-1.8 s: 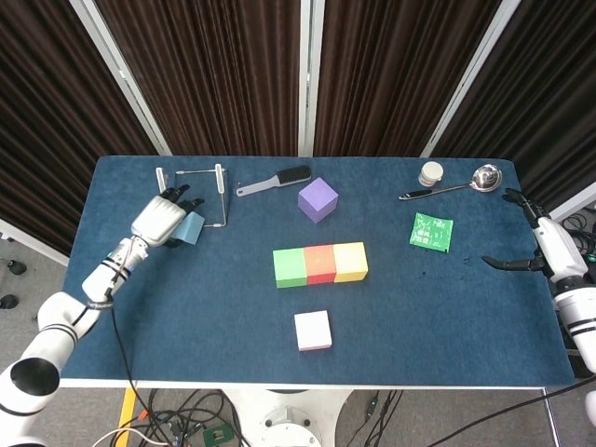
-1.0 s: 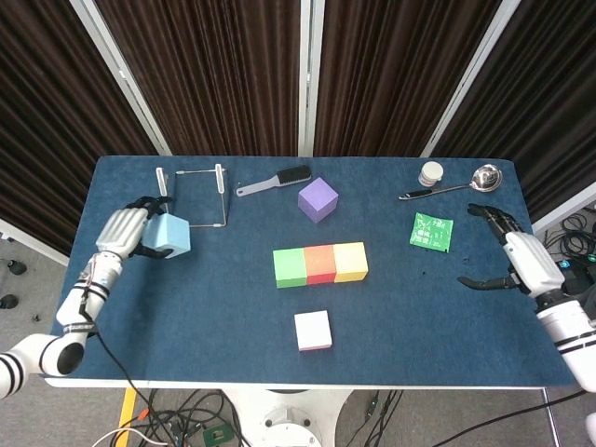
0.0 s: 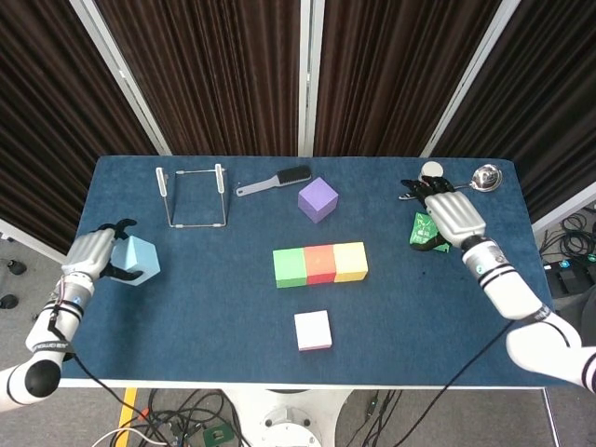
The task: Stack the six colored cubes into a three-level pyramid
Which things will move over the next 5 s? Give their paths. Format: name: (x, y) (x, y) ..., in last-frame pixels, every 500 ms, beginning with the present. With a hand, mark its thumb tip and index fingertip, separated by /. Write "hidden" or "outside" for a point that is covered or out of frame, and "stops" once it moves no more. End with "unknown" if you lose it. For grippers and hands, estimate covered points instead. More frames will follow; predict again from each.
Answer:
light blue cube: (135, 260) (122, 261) (117, 260) (113, 260) (113, 259) (114, 258) (119, 257) (120, 259) (119, 264) (117, 265) (111, 269)
purple cube: (318, 199) (318, 199) (318, 199) (318, 199) (319, 199) (319, 183) (340, 198) (365, 220) (367, 233) (362, 244) (348, 246)
left hand: (143, 273)/(137, 223) (130, 274)/(123, 223) (126, 272)/(116, 223) (122, 272)/(113, 224) (121, 271)/(113, 222) (123, 269)/(114, 220) (127, 270)/(119, 219) (128, 273)/(120, 221) (127, 278)/(119, 226) (125, 279)/(119, 227) (119, 282)/(113, 231)
right hand: (410, 246)/(400, 182) (374, 222)/(352, 165) (339, 221)/(312, 170) (327, 221)/(303, 174) (323, 221)/(300, 178) (324, 204)/(298, 155) (347, 221)/(320, 163) (372, 246)/(348, 181) (368, 257)/(352, 194) (360, 268)/(351, 204) (344, 270)/(335, 207)

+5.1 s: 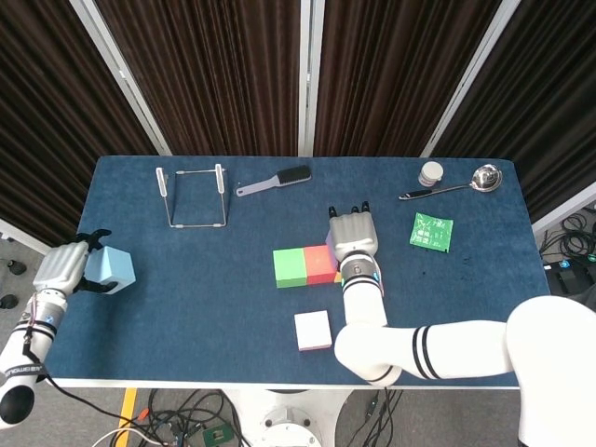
light blue cube: (110, 270) (106, 272) (104, 274) (103, 276) (103, 277) (107, 271) (145, 257) (210, 254) (253, 253) (269, 254) (278, 255)
purple cube: (346, 247) (339, 250) (335, 251) stops
left hand: (118, 283)/(112, 232) (114, 285)/(107, 234) (112, 288)/(105, 237) (112, 289)/(104, 239) (111, 290)/(104, 240) (115, 284)/(108, 233) (154, 272)/(149, 218) (217, 269)/(214, 214) (262, 268)/(261, 213) (277, 269)/(277, 215) (286, 271)/(287, 218)
right hand: (341, 270)/(332, 208) (334, 272)/(325, 211) (331, 273)/(322, 211) (331, 273)/(321, 210) (328, 271)/(319, 210) (337, 263)/(332, 195) (391, 240)/(399, 168) (434, 235)/(448, 181) (453, 239)/(468, 189) (467, 230)/(484, 181) (481, 218)/(501, 170)

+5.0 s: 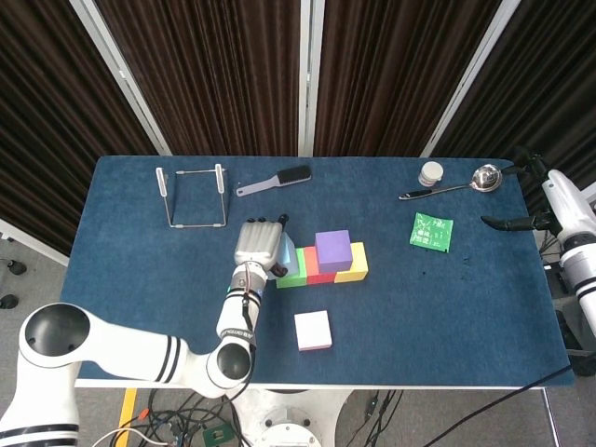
left hand: (286, 271)/(287, 218) (290, 273)/(292, 220) (287, 275)/(291, 222) (276, 277)/(278, 221) (221, 275)/(222, 214) (155, 267)/(147, 208) (120, 270)/(109, 212) (101, 291)/(90, 233) (103, 300)/(93, 243) (105, 301)/(96, 244) (106, 294)/(95, 238)
right hand: (481, 218)/(501, 170) (485, 219)/(505, 171) (482, 218)/(501, 170) (475, 216)/(494, 167) (448, 223)/(462, 172) (372, 252)/(369, 192) (314, 272)/(295, 206) (289, 276)/(267, 215) (280, 276)/(258, 217) (280, 273)/(260, 213) (286, 267)/(261, 209)

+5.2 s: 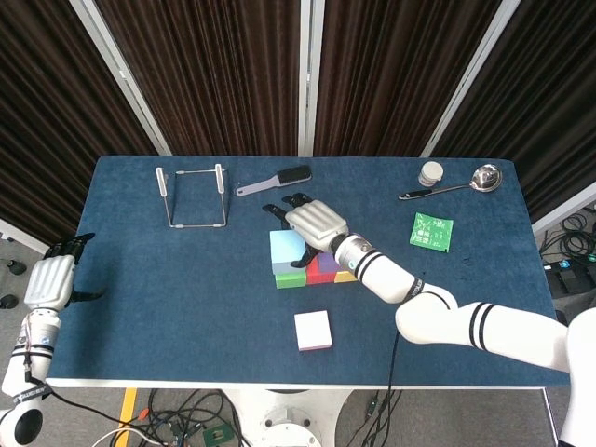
right hand: (291, 264)/(263, 208) (296, 264)/(265, 209) (299, 267)/(268, 213) (301, 267)/(269, 215) (302, 269)/(270, 217) (303, 269)/(271, 217) (303, 268)/(272, 219) (305, 270)/(273, 217) (304, 268)/(271, 212) (312, 271)/(282, 206) (346, 299)/(321, 226)

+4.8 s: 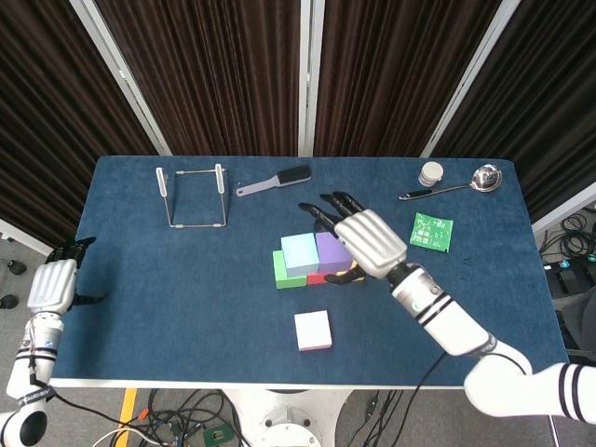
pink cube: (313, 331) (313, 331) (313, 331) (313, 331) (313, 331) (312, 329) (316, 306) (319, 262) (317, 238) stops
left hand: (106, 293)/(96, 238) (111, 296)/(101, 241) (111, 299)/(101, 244) (110, 299)/(100, 245) (110, 299)/(99, 244) (111, 298)/(98, 244) (112, 296)/(99, 242) (114, 295)/(100, 240) (113, 293)/(99, 238) (112, 286)/(98, 231) (113, 281)/(98, 226)
right hand: (325, 277)/(299, 205) (348, 318)/(325, 250) (350, 335)/(326, 272) (339, 342)/(313, 282) (324, 348)/(296, 292) (317, 348)/(289, 291) (321, 327)/(291, 265) (324, 283)/(294, 217) (322, 256)/(293, 191) (325, 249)/(294, 187) (324, 252)/(289, 192)

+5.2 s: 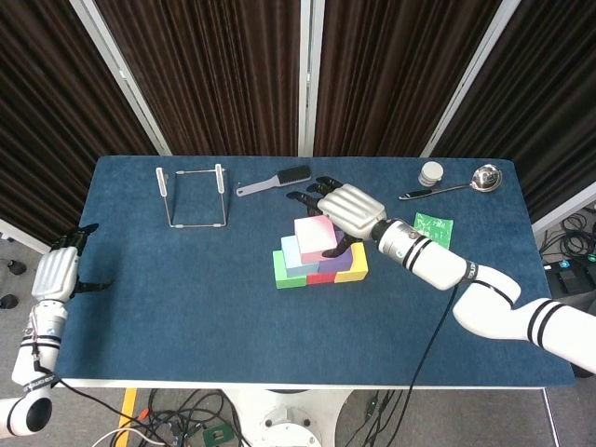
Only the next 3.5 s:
left hand: (114, 280)/(99, 224) (114, 281)/(100, 226) (115, 281)/(101, 227) (116, 283)/(101, 228) (116, 283)/(102, 228) (116, 282)/(102, 227) (109, 280)/(94, 223) (99, 296)/(86, 236)
right hand: (322, 254)/(287, 195) (321, 255)/(286, 197) (321, 256)/(286, 197) (321, 256)/(286, 197) (321, 256)/(286, 197) (325, 257)/(289, 197) (373, 258)/(350, 190) (467, 292)/(482, 225)

